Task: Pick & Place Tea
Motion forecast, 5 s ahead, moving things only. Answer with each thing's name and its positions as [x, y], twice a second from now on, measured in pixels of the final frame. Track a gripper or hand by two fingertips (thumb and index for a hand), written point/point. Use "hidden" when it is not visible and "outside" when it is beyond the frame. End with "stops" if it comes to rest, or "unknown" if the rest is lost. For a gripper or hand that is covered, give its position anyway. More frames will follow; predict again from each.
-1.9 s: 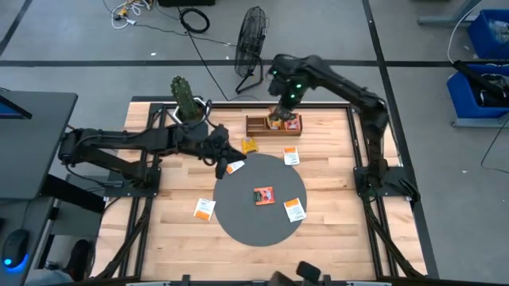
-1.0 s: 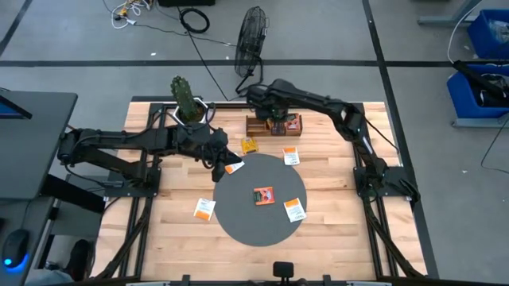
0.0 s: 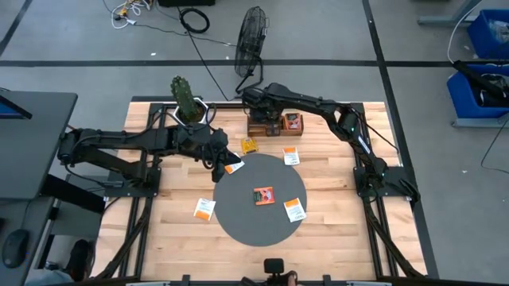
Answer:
white and orange tea packet: [204, 209] [204, 209] [204, 209] [204, 209] [204, 209] [204, 209] [208, 205] [215, 199] [221, 193] [237, 159] [250, 130]
robot's left gripper: [241, 160]/[241, 161] [241, 161]/[241, 161] [234, 164]/[234, 165] [203, 191]/[203, 198] [199, 195]/[200, 205] [203, 194]/[203, 203] [203, 196]/[203, 203] [202, 202]/[202, 202] [216, 191]/[216, 191] [231, 156]/[231, 156] [244, 127]/[244, 127]
robot's right gripper: [273, 121]/[273, 119] [273, 122]/[274, 114] [268, 109]/[273, 102] [272, 133]/[276, 125] [267, 165]/[270, 159] [265, 168]/[268, 161] [264, 161]/[267, 155] [264, 157]/[267, 151] [261, 161]/[263, 155] [264, 142]/[266, 138] [271, 146]/[273, 140]

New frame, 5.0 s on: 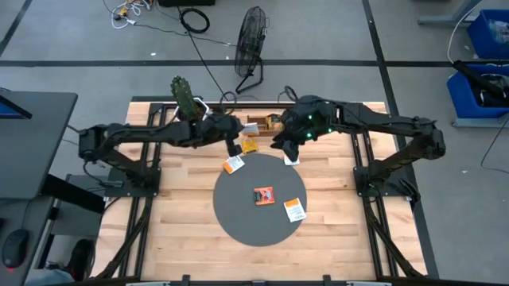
white and orange tea packet: [250, 130] [254, 123] [259, 117] [260, 115] [258, 118] stops
robot's left gripper: [244, 127]/[244, 127] [257, 115]/[257, 115] [254, 115]/[254, 115] [254, 114]/[254, 114] [253, 116]/[253, 116] [252, 113]/[254, 118] [245, 109]/[248, 119] [229, 151]/[230, 161] [232, 153]/[234, 162] [237, 153]/[234, 162] [242, 153]/[236, 161]

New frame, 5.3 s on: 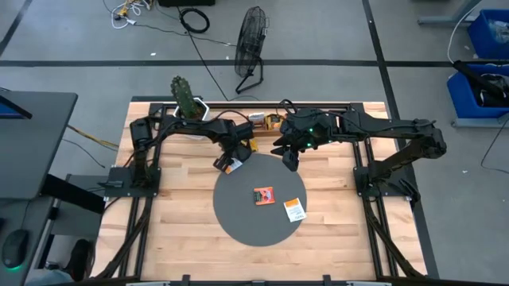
white and orange tea packet: [232, 164] [231, 164] [234, 160] [256, 121] [259, 122] [258, 123] [258, 123] [258, 123] [258, 122] [258, 122] hidden
robot's left gripper: [238, 156]/[233, 163] [236, 160]/[235, 161] [235, 154]/[235, 154] [254, 111]/[254, 111] [256, 113]/[256, 113] [255, 113]/[255, 113] [254, 115]/[254, 115] [254, 115]/[255, 117] [252, 105]/[253, 113] [253, 101]/[258, 108] [256, 125]/[259, 133]
robot's right gripper: [271, 152]/[274, 145] [271, 152]/[274, 145] [271, 152]/[273, 145] [271, 152]/[273, 145] [270, 153]/[272, 146] [270, 153]/[272, 146] [270, 153]/[272, 146] [269, 153]/[272, 146] [278, 153]/[281, 146] [293, 158]/[298, 154] [300, 200]/[301, 193]

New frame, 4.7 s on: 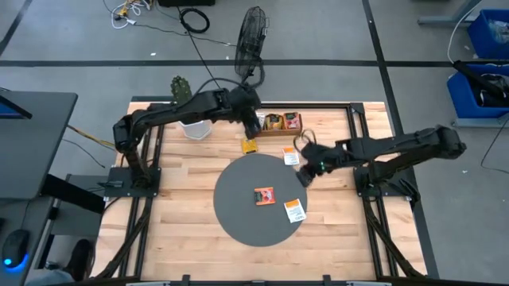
white and orange tea packet: [295, 211] [295, 211] [294, 210] [294, 209] [292, 198] [291, 173] [289, 145] [289, 126] [287, 122] [286, 121] [282, 123]
robot's left gripper: [254, 111]/[259, 119] [257, 126]/[259, 135] [254, 127]/[256, 136] [253, 127]/[256, 136] [254, 127]/[256, 135] [260, 118]/[263, 127] [272, 116]/[277, 122] [277, 122]/[282, 126] [281, 120]/[287, 123] [281, 119]/[285, 122] [282, 121]/[282, 121]
robot's right gripper: [296, 173]/[300, 169] [301, 216]/[299, 207] [304, 219]/[302, 211] [301, 216]/[301, 215] [298, 212]/[298, 212] [289, 166]/[289, 166] [283, 143]/[283, 143] [284, 135]/[284, 135] [280, 129]/[280, 129] [280, 130]/[280, 130] [278, 133]/[279, 133]

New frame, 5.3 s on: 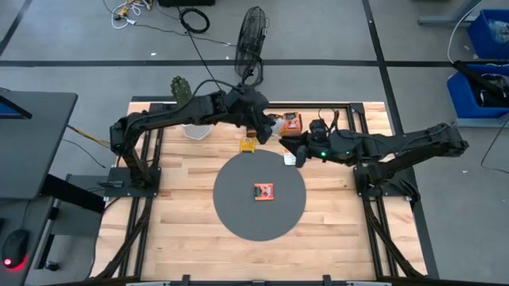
white and orange tea packet: [276, 126] [267, 122] [260, 119] [260, 120] [260, 122] [260, 122] [259, 122] [259, 122] [259, 122] [259, 122] hidden
operator's hand: outside outside outside outside [241, 284]/[243, 277] [240, 284]/[242, 272] [238, 284]/[241, 266] [238, 284]/[239, 264] [238, 284]/[235, 266] outside outside
robot's left gripper: [275, 122]/[275, 122] [259, 116]/[259, 116] [255, 118]/[255, 118] [258, 117]/[258, 117] [260, 121]/[260, 121] [258, 123]/[258, 123] [261, 118]/[261, 121] [254, 103]/[254, 112] [253, 93]/[256, 103] [254, 109]/[258, 119] [255, 118]/[259, 128]
robot's right gripper: [279, 141]/[282, 138] [287, 153]/[290, 149] [289, 151]/[289, 150] [289, 151]/[289, 150] [289, 149]/[289, 149] [289, 149]/[289, 149] [289, 149]/[289, 149] [289, 148]/[289, 147] [296, 155]/[297, 153] [298, 166]/[299, 156] [296, 170]/[298, 161]

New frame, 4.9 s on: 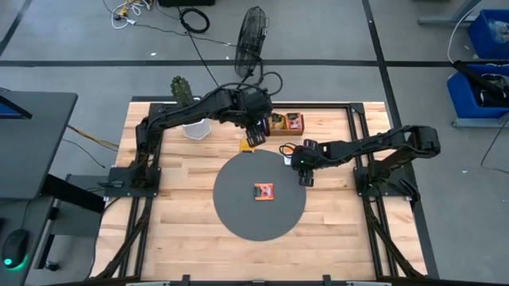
white and orange tea packet: [291, 156] [291, 156] [290, 156] [285, 152] [277, 143] [277, 131] [276, 127] [276, 122] stops
robot's left gripper: [255, 118]/[258, 128] [255, 120]/[259, 129] [255, 120]/[259, 130] [255, 120]/[259, 129] [252, 114]/[258, 122] [267, 119]/[274, 123] [271, 115]/[280, 116] [272, 117]/[282, 116] [273, 116]/[282, 116] [276, 115]/[278, 115] [275, 115]/[275, 115]
robot's right gripper: [298, 170]/[299, 160] [296, 170]/[297, 163] [295, 167]/[295, 167] [292, 161]/[292, 161] [286, 141]/[286, 141] [284, 135]/[284, 135] [283, 127]/[283, 127] [281, 125]/[281, 125] [280, 126]/[280, 126] [280, 126]/[280, 126] [277, 132]/[278, 131]

